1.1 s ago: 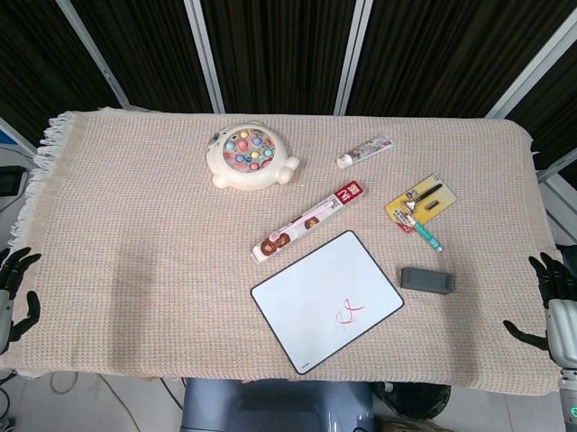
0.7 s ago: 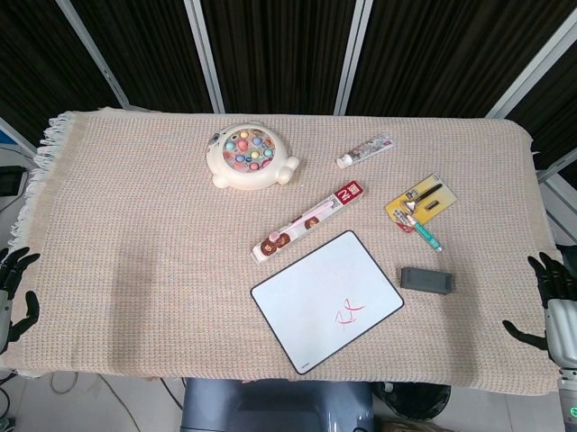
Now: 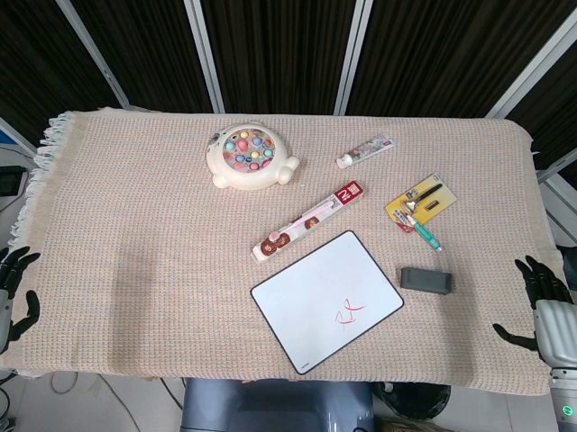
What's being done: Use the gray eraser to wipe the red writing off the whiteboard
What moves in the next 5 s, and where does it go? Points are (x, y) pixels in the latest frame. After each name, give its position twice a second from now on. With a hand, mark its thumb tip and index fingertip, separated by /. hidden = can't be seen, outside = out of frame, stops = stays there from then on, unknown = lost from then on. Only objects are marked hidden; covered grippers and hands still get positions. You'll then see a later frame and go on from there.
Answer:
gray eraser: (426, 281) (426, 281) (426, 281) (426, 281) (426, 281) (425, 279) (409, 272) (369, 278) (347, 286) (343, 308) (340, 323)
right hand: (493, 325)/(515, 260) (470, 322)/(480, 258) (443, 306)/(444, 248) (426, 298)/(425, 253) (426, 297)/(424, 261) (425, 291)/(422, 266) (409, 283)/(406, 258) (371, 289)/(363, 265) (349, 298)/(341, 273) (348, 319)/(337, 293) (345, 333)/(333, 309)

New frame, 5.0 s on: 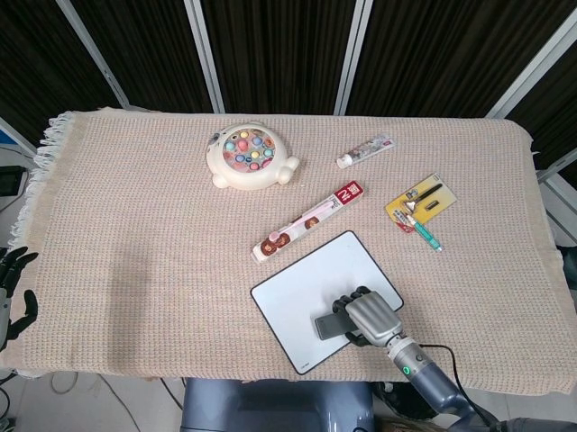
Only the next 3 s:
gray eraser: (340, 323) (349, 305) (381, 283) (426, 268) (436, 274) stops
right hand: (345, 333)/(333, 309) (352, 316)/(343, 291) (383, 293)/(376, 268) (426, 280)/(423, 255) (440, 292)/(435, 256) (446, 292)/(446, 232) (471, 304)/(484, 239)

